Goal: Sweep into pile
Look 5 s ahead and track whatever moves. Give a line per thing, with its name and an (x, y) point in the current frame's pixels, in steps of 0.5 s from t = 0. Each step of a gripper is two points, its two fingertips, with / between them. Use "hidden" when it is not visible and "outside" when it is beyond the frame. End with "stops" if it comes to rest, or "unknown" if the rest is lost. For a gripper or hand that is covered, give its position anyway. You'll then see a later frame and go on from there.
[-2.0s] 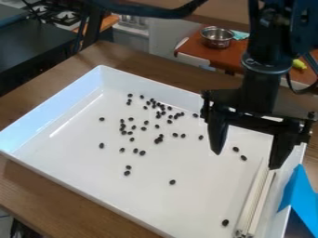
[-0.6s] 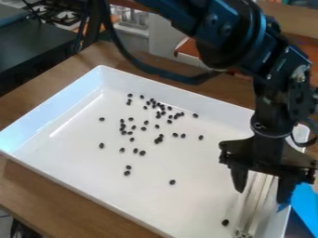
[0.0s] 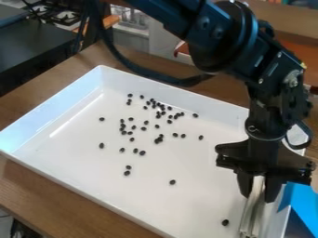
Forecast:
silver metal bar: (256, 201) (229, 191) (228, 186) (227, 180) (235, 180) (245, 182) (241, 174) (215, 153) (188, 131) (181, 118) (251, 136)
black beans: (151, 128) (151, 128) (151, 127) (151, 127) (151, 127) (151, 127) (149, 127) (147, 127) (144, 126) stops
black robot gripper: (246, 197)/(269, 202) (221, 186)/(241, 191) (220, 180)/(240, 185) (218, 174)/(239, 179) (226, 175)/(246, 179) (235, 178)/(256, 181) (230, 171)/(251, 174) (204, 149)/(223, 151) (177, 127)/(195, 128) (170, 113)/(188, 114) (242, 134)/(263, 136)

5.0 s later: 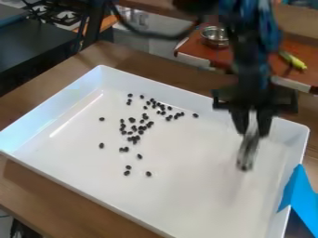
silver metal bar: (251, 136) (245, 151) (201, 138) (147, 120) (124, 100) (155, 95) (206, 187) (194, 189) (155, 164) (115, 138) (76, 113)
black beans: (142, 126) (142, 125) (141, 124) (126, 119) (100, 113) (93, 114) (93, 114) (97, 111) (95, 107) (93, 104) (91, 101)
white rectangular tray: (163, 156) (164, 155) (164, 155) (164, 155) (164, 155) (164, 155) (164, 155) (167, 152) (168, 151) (170, 150) (171, 149)
black robot gripper: (242, 134)/(263, 136) (236, 146)/(255, 149) (191, 132)/(207, 134) (137, 115)/(152, 115) (115, 94)/(129, 94) (143, 91)/(159, 89) (193, 179)/(212, 183) (183, 180)/(201, 185) (144, 156)/(160, 161) (104, 133)/(119, 138) (64, 109)/(77, 114)

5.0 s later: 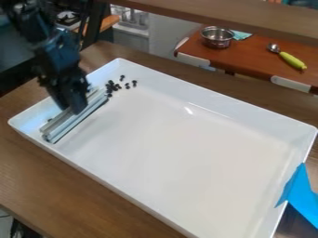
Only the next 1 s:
silver metal bar: (76, 113) (141, 130) (217, 173)
black robot gripper: (64, 109)/(77, 114) (131, 125)/(149, 128) (207, 167)/(227, 172)

